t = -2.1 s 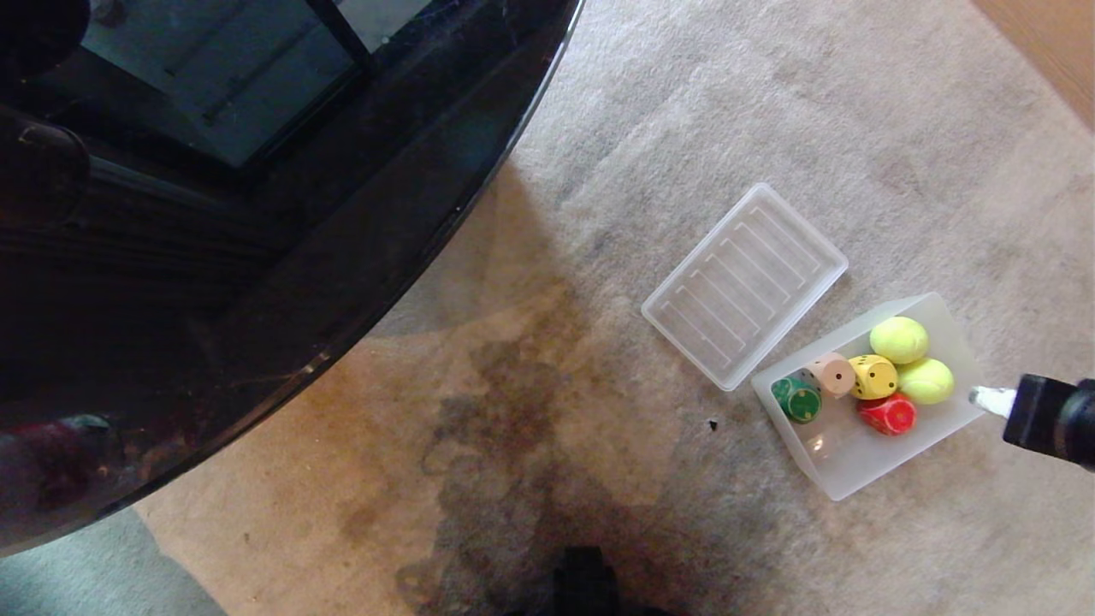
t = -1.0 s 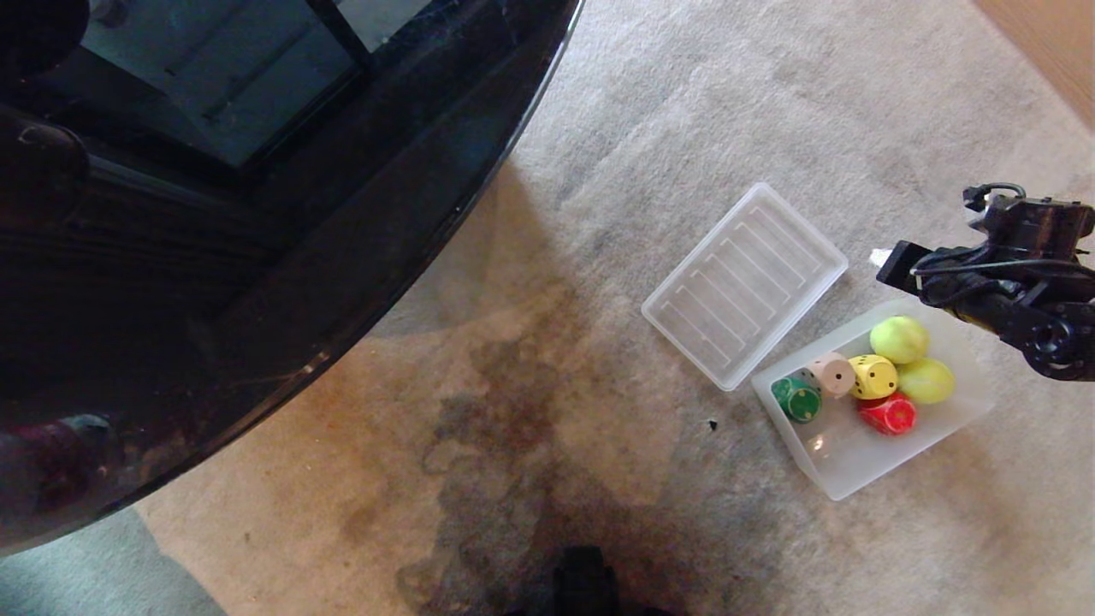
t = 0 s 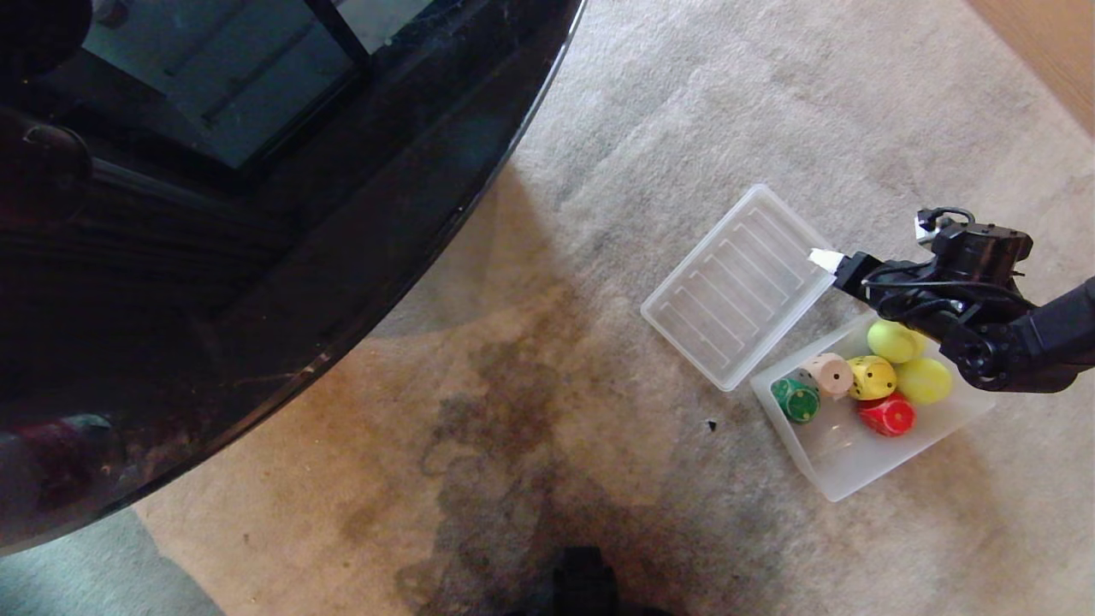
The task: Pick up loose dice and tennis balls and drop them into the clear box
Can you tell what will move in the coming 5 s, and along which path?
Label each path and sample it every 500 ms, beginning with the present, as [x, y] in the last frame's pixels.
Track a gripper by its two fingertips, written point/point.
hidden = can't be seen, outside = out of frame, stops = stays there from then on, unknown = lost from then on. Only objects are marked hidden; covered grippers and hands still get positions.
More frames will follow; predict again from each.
clear plastic lid: [744, 286] [748, 285] [752, 283] [758, 281] [784, 267] [817, 281] [833, 345] [847, 409] [894, 454] [923, 445] [932, 431]
yellow die: [871, 378] [869, 370] [866, 362] stops
red die: [886, 412] [882, 402] [878, 393] [874, 383] stops
robot's right gripper: [807, 268]/[846, 288] [817, 284]/[819, 285] [823, 277]/[824, 278] [846, 260]/[847, 261] [885, 261]/[886, 262] [929, 309]/[930, 310] [937, 370]/[938, 372] [961, 419]/[962, 420] [1020, 470]/[1022, 471] [1058, 474]/[1059, 475] [1058, 464]/[1059, 466]

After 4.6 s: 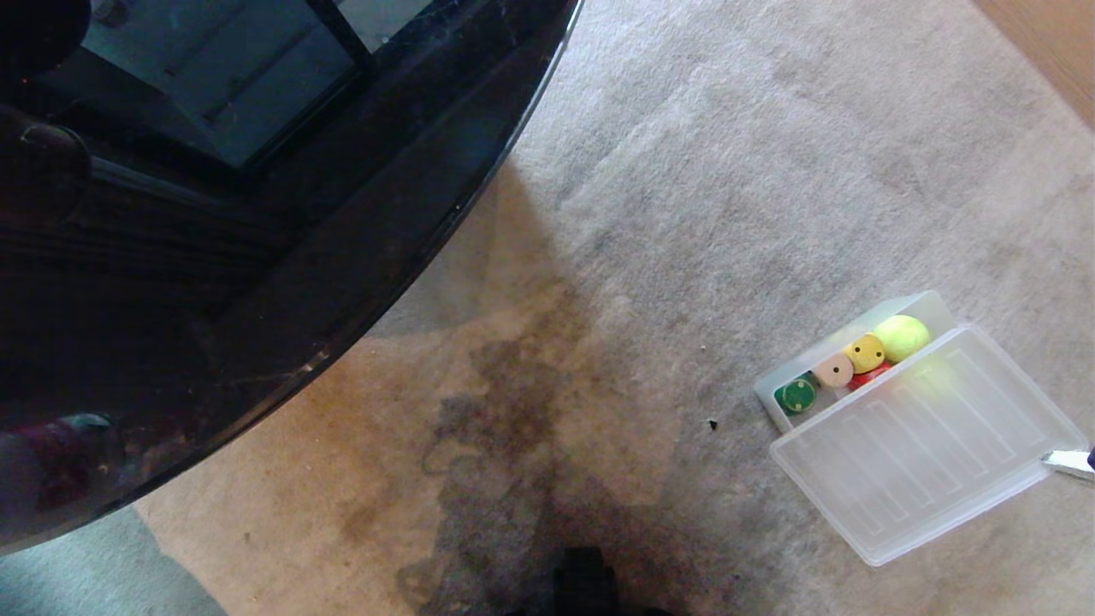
clear plastic lid: [929, 443] [933, 428] [938, 413] [935, 409] [927, 406] [927, 407] [903, 402] [900, 407] [900, 407] [905, 410] [911, 413]
robot's right gripper: [1056, 471]/[1057, 472] [1059, 460]/[1061, 461] [1062, 446]/[1063, 447] [1056, 437]/[1057, 439] [1045, 434]/[1045, 435] [1040, 437]/[1041, 438] [1039, 421]/[1050, 435] [1033, 410]/[1062, 448] [1044, 441]/[1058, 451] [1006, 465]/[1007, 466] [954, 467]/[956, 468]

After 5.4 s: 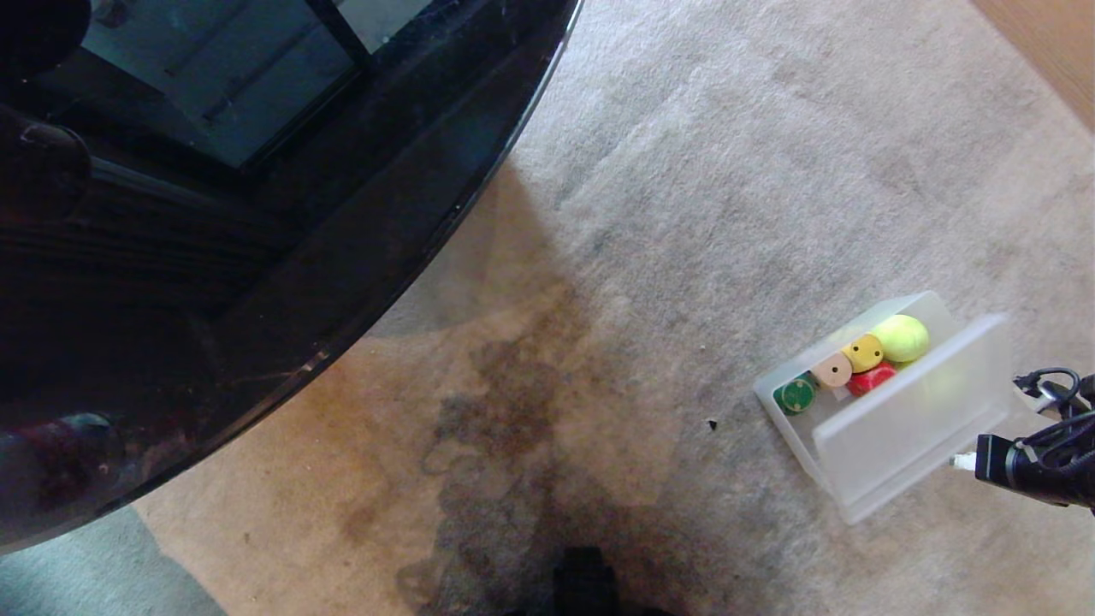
clear plastic lid: [915, 416] [894, 402] [890, 399] [890, 399] [890, 399] [890, 399] [890, 399] [890, 399] [890, 399] [890, 399] [881, 403]
robot's right gripper: [955, 466]/[957, 467] [968, 457]/[969, 458] [977, 444]/[978, 445] [1015, 431]/[1017, 431] [1060, 520]/[1062, 520] outside outside outside stops

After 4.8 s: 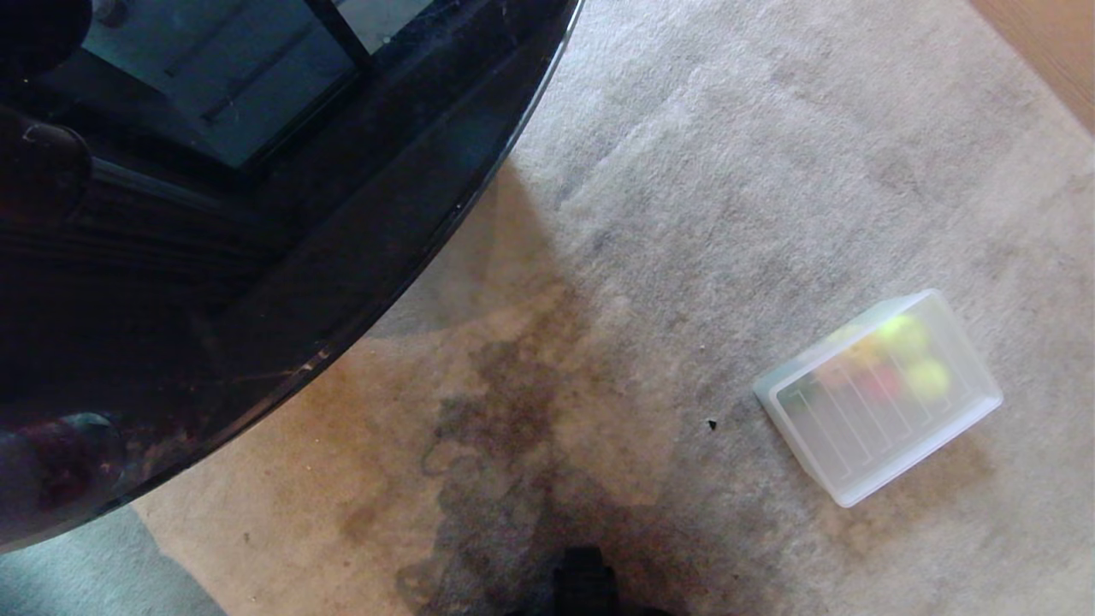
clear plastic lid: [890, 399] [869, 410] [848, 425] [832, 441] [818, 458] [808, 477] [800, 495] [794, 515] [790, 536] [788, 557] [787, 571]
clear plastic box: [876, 397] [858, 410] [842, 425] [827, 442] [815, 459] [805, 479] [796, 499] [791, 520] [787, 541] [785, 563] [784, 578]
green die: [796, 394] [783, 405] [768, 420] [758, 436] [749, 455] [742, 476] [738, 495] [734, 515] [730, 536] [729, 558] [729, 573]
beige die: [832, 368] [816, 382] [799, 398] [785, 416] [774, 434] [766, 455] [759, 475] [755, 496] [750, 519] [748, 543] [748, 557]
yellow die: [864, 354] [845, 365] [826, 382] [808, 401] [796, 420] [786, 440] [778, 461] [772, 483] [768, 506] [766, 530] [766, 546]
red die: [874, 383] [858, 396] [841, 411] [825, 428] [813, 447] [803, 467] [796, 487] [791, 509] [787, 532] [785, 555] [784, 570]
yellow tennis ball: [902, 339] [879, 352] [856, 370] [837, 389] [823, 408] [811, 430] [803, 452] [796, 473] [791, 497] [788, 522] [787, 539]

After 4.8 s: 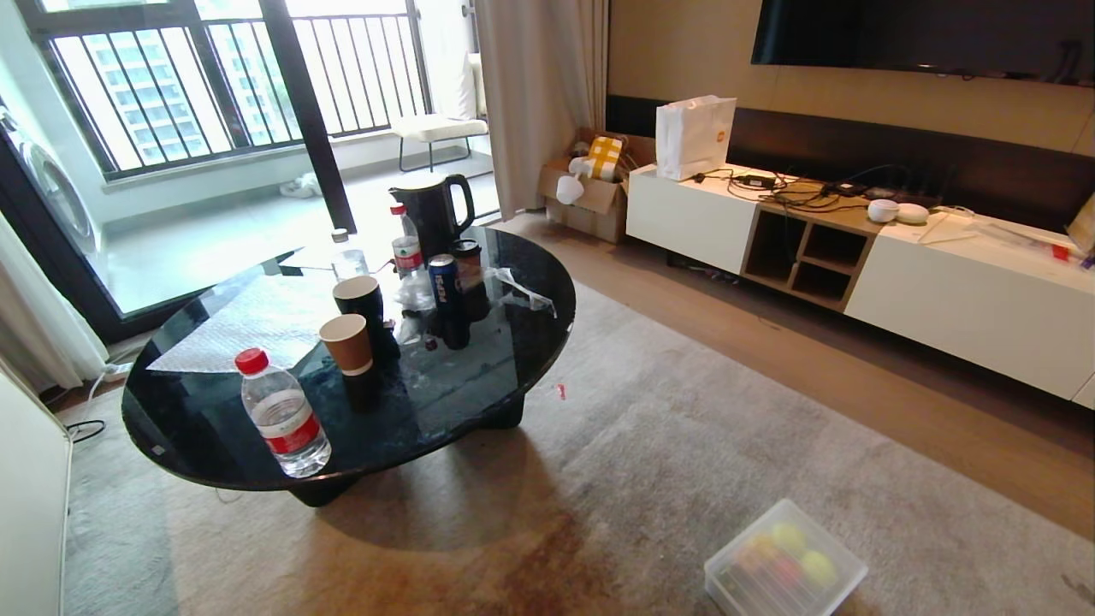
clear plastic lid: [787, 570] [787, 573] [787, 573] [787, 573] [792, 584] [797, 595] [824, 606] hidden hidden hidden hidden
clear plastic box: [784, 577] [784, 580] [784, 580] [784, 580] [788, 590] [793, 601] [821, 610] hidden hidden hidden hidden
green die: [729, 572] [729, 575] [729, 575] [729, 575] [733, 587] [737, 600] hidden hidden hidden hidden hidden
beige die: [748, 556] [748, 559] [748, 560] [748, 560] [752, 572] [756, 584] [782, 605] hidden hidden hidden hidden
yellow die: [766, 544] [766, 549] [766, 549] [766, 549] [770, 561] [773, 573] [800, 593] hidden hidden hidden hidden
red die: [784, 568] [784, 573] [784, 573] [784, 573] [788, 585] [793, 597] hidden hidden hidden hidden hidden
yellow tennis ball: [787, 537] [787, 541] [787, 541] [787, 541] [792, 551] [797, 563] [826, 583] hidden hidden hidden hidden

